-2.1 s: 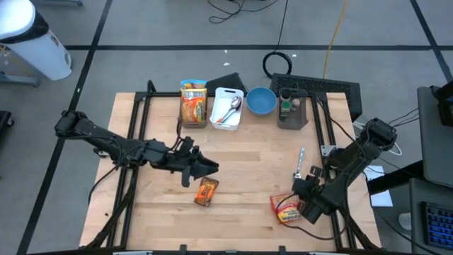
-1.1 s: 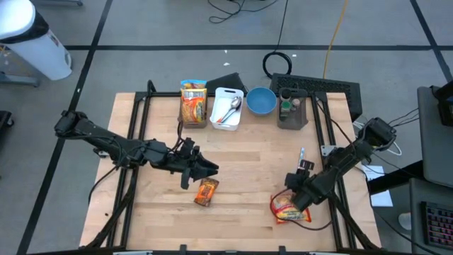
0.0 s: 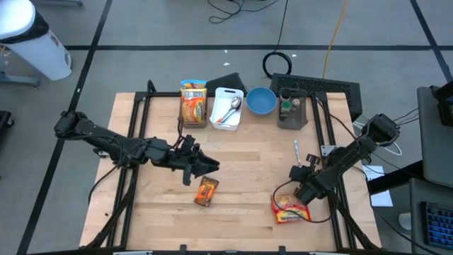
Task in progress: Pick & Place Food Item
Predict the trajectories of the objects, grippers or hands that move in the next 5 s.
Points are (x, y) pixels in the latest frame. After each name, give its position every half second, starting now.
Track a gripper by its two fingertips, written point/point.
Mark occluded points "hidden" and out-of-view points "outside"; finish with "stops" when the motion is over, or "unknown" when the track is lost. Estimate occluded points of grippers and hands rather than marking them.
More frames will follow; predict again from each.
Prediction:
white-handled metal spoon: (299, 158) (276, 161) (252, 164) (237, 169) (236, 172) (236, 172) (236, 172) (236, 172) (236, 172) (236, 171) (235, 168)
robot's left gripper: (221, 165)/(220, 169) (222, 157)/(222, 161) (221, 158)/(221, 163) (216, 146)/(216, 153) (233, 162)/(232, 170) (232, 170)/(230, 177) (231, 168)/(230, 175) (229, 165)/(228, 172) stops
robot's right gripper: (300, 173)/(301, 173) (290, 168)/(290, 168) (263, 169)/(263, 169) (258, 178)/(258, 178) (256, 178)/(256, 178) (256, 178)/(256, 178) (256, 179)/(256, 179) (256, 179)/(256, 179) (256, 179)/(256, 179) (256, 179)/(256, 179) (251, 169)/(250, 162)

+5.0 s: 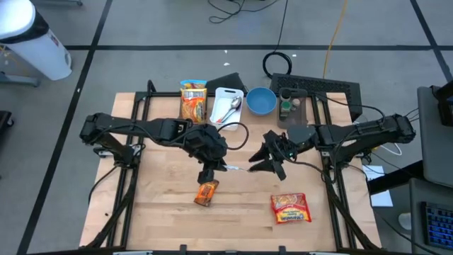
white-handled metal spoon: (235, 168) (236, 143) (239, 106) (229, 96) (228, 101) (229, 104) (230, 107) stops
robot's left gripper: (228, 168)/(227, 169) (228, 147)/(228, 149) (232, 113)/(233, 115) (226, 103)/(227, 104) (223, 112)/(224, 112) (225, 107)/(226, 107) (231, 107)/(232, 107) (228, 110)/(229, 111) (227, 112)/(228, 113) stops
robot's right gripper: (251, 169)/(250, 162) (253, 139)/(255, 131) (262, 130)/(264, 124) (267, 118)/(268, 115) (258, 110)/(262, 106) (258, 109)/(263, 105) (262, 111)/(266, 106) (266, 112)/(270, 107) (266, 113)/(270, 107) (268, 109)/(273, 105) (268, 108)/(273, 104)

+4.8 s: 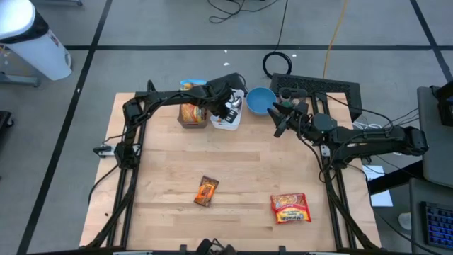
robot's left gripper: (226, 114)/(227, 115) (226, 113)/(229, 115) (228, 105)/(231, 106) (240, 79)/(242, 80) (255, 83)/(255, 85) (241, 123)/(242, 125) (195, 154)/(196, 158) (186, 169)/(187, 172) (190, 172)/(191, 174) (199, 168)/(200, 170) (201, 171)/(202, 172)
robot's right gripper: (268, 108)/(273, 104) (268, 109)/(273, 104) (268, 109)/(273, 104) (268, 109)/(272, 105) (261, 125)/(264, 119) (261, 129)/(262, 123) (257, 128)/(258, 124) (246, 140)/(248, 137) (244, 139)/(245, 136) (243, 140)/(243, 138) (243, 143)/(243, 140)

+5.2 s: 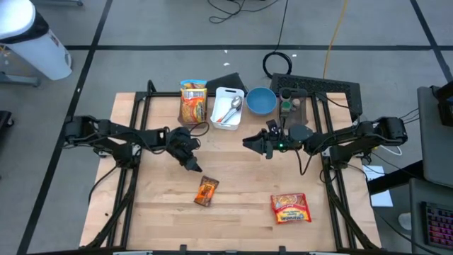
small orange-brown packet: (207, 191) (207, 191) (207, 191) (207, 191) (206, 192) (205, 194) (205, 195) (205, 196) (207, 193) (202, 180) (194, 160)
robot's left gripper: (201, 171)/(203, 172) (203, 169)/(205, 170) (199, 171)/(202, 173) (205, 175)/(209, 179) (208, 180)/(211, 184) (204, 182)/(206, 186) (204, 184)/(205, 185) (204, 185)/(204, 185) (205, 183)/(205, 183) (205, 172)/(205, 172) (194, 159)/(194, 159)

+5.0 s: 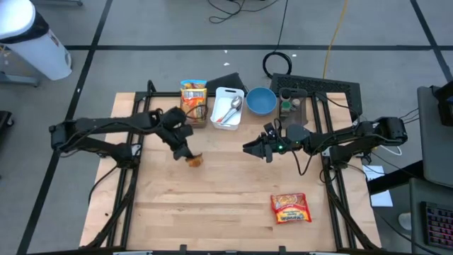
small orange-brown packet: (194, 160) (196, 135) (207, 132) (222, 134) (225, 136) (228, 140) (228, 141) (229, 140) (229, 138) (246, 119) (270, 105)
robot's left gripper: (194, 159)/(194, 159) (194, 135)/(194, 135) (205, 130)/(205, 130) (220, 132)/(220, 132) (224, 135)/(224, 135) (225, 135)/(225, 135) (225, 134)/(225, 134) (226, 133)/(226, 133) (231, 120)/(231, 126) (219, 113)/(219, 119) (214, 116)/(214, 122)
robot's right gripper: (243, 149)/(243, 146) (243, 148)/(243, 144) (246, 135)/(246, 131) (244, 138)/(243, 130) (237, 137)/(237, 129) (232, 138)/(232, 130) (232, 135)/(232, 132) (232, 134)/(232, 134) (232, 131)/(232, 131) (247, 114)/(247, 114) (275, 98)/(275, 98)

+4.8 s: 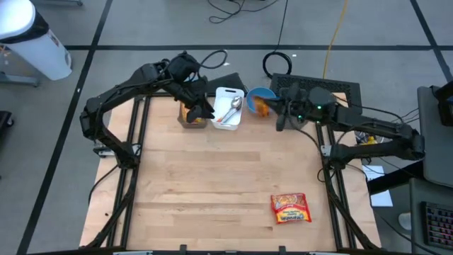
small orange-brown packet: (260, 106) (285, 104) (299, 105) (298, 108) (297, 110) (297, 112) (297, 114) stops
robot's left gripper: (215, 112)/(215, 118) (215, 122)/(214, 128) (216, 126)/(215, 132) (216, 128)/(215, 133) (216, 128)/(216, 134) (222, 125)/(222, 130) (223, 129)/(223, 135) (223, 128)/(224, 134) (223, 128)/(224, 134) (222, 129)/(222, 135) (217, 118)/(220, 125)
robot's right gripper: (263, 101)/(263, 101) (290, 99)/(290, 99) (303, 102)/(303, 102) (302, 105)/(302, 105) (302, 108)/(302, 108) (299, 109)/(299, 109) (300, 110)/(300, 110) (300, 110)/(300, 110) (297, 111)/(302, 110) (295, 105)/(303, 104) (289, 98)/(296, 93)

